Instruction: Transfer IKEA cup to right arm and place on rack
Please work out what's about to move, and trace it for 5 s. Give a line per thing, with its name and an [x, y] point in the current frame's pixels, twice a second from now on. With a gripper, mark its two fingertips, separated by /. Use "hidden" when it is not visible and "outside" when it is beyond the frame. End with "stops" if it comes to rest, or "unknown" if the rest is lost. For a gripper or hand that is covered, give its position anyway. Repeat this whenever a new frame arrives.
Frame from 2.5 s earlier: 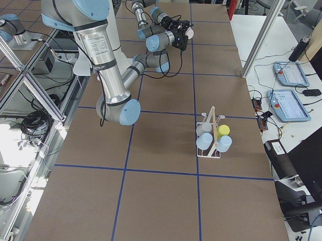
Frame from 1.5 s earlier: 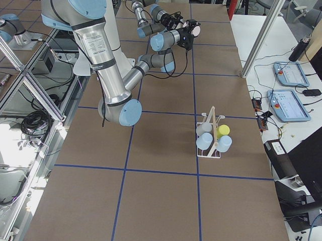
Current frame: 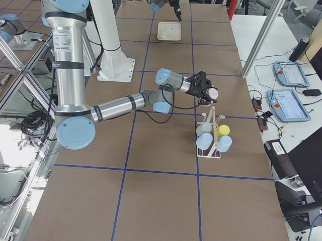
pink cup: [210, 95] [209, 101] [208, 106] [207, 109] [205, 112] [204, 117] stops
robot's left gripper: [180, 21]/[180, 16] [179, 17]/[178, 14] [179, 17]/[178, 14] [179, 17]/[178, 14] [179, 17]/[178, 14] [179, 17]/[178, 14] [180, 17]/[178, 14] [182, 15]/[181, 15] [182, 15]/[179, 18] [179, 14]/[175, 18] [175, 17]/[171, 20]
robot's right gripper: [216, 89]/[216, 100] [217, 102]/[216, 111] [215, 102]/[214, 112] [213, 104]/[213, 113] [212, 105]/[212, 114] [211, 106]/[211, 116] [210, 99]/[209, 111] [204, 89]/[204, 102] [199, 80]/[200, 93] [198, 65]/[197, 80] [199, 55]/[196, 70]

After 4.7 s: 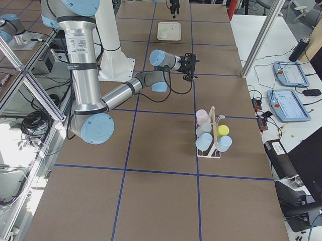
cream cup: [163, 33] [163, 33] [163, 33] [163, 33] [165, 30] [168, 26] [176, 22] [191, 19] [194, 18] [198, 18] [196, 20]
robot's left gripper: [177, 14]/[174, 18] [173, 18]/[169, 22] [169, 23]/[165, 26] [167, 26]/[163, 29] [165, 28]/[164, 29] [165, 25]/[165, 25] [178, 17]/[178, 17] [192, 15]/[192, 15] [196, 15]/[196, 15] [196, 20]/[196, 19] [193, 23]/[193, 23]
robot's right gripper: [199, 61]/[197, 75] [198, 54]/[196, 69] [198, 54]/[195, 69] [198, 55]/[195, 70] [197, 55]/[194, 70] [197, 54]/[194, 69] [195, 52]/[192, 66] [190, 44]/[187, 59] [190, 32]/[187, 47] [191, 28]/[188, 42] [191, 25]/[188, 39]

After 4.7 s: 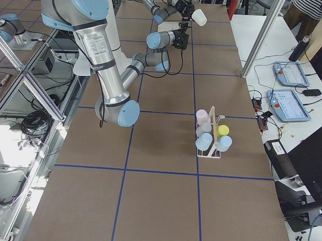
cream cup: [199, 18] [195, 22] [190, 25] [189, 29] [187, 32] [187, 34] [186, 34] [186, 34] [187, 35] [196, 41] [205, 48]
robot's left gripper: [195, 21]/[195, 21] [191, 25]/[191, 25] [185, 30]/[185, 30] [183, 32]/[183, 32] [181, 36]/[182, 35] [180, 37]/[180, 37] [179, 37]/[180, 37] [179, 37]/[180, 37] [179, 37]/[179, 36] [176, 40]/[181, 31] [175, 41]/[181, 29]
robot's right gripper: [191, 27]/[188, 41] [191, 24]/[188, 38] [191, 25]/[188, 39] [190, 27]/[187, 41] [189, 27]/[186, 41] [189, 24]/[186, 38] [190, 25]/[187, 39] [190, 26]/[187, 39] [190, 28]/[188, 38] [192, 27]/[190, 37] [201, 30]/[199, 41]

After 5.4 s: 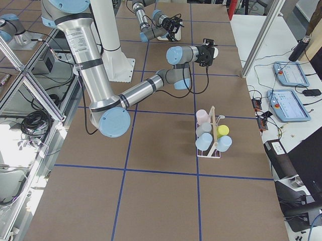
cream cup: [212, 53] [221, 74] [228, 92] [229, 102] [230, 113] [228, 114] [225, 116] [222, 117] [221, 119] stops
robot's left gripper: [177, 40]/[183, 28] [183, 40]/[188, 29] [184, 35]/[187, 27] [183, 33]/[186, 25] [182, 33]/[185, 26] [182, 33]/[184, 26] [182, 33]/[184, 26] [182, 33]/[184, 26] [181, 33]/[184, 26] [188, 24]/[190, 19] [196, 13]/[195, 12]
robot's right gripper: [215, 45]/[213, 56] [227, 70]/[226, 81] [236, 93]/[236, 104] [238, 105]/[240, 114] [236, 109]/[238, 118] [231, 108]/[233, 117] [228, 112]/[231, 120] [228, 110]/[230, 120] [225, 106]/[229, 118] [228, 104]/[232, 118] [222, 119]/[228, 134]

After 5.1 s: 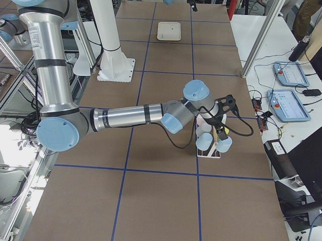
robot's left gripper: [196, 12]/[195, 11] [197, 1]/[193, 5] outside outside outside outside outside stops
robot's right gripper: [220, 122]/[226, 138] [205, 142]/[211, 159] [188, 156]/[191, 174] [180, 162]/[182, 180] [174, 166]/[175, 185] [171, 164]/[172, 183] [170, 160]/[170, 179] [170, 158]/[170, 176] [171, 151]/[169, 169] [172, 141]/[169, 158] [171, 143]/[169, 160]

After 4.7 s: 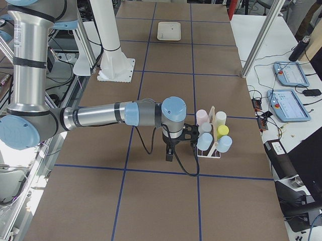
robot's right gripper: [172, 141]/[169, 158] [171, 143]/[169, 161] [172, 147]/[171, 164] [174, 150]/[173, 168] [175, 148]/[175, 166] stops

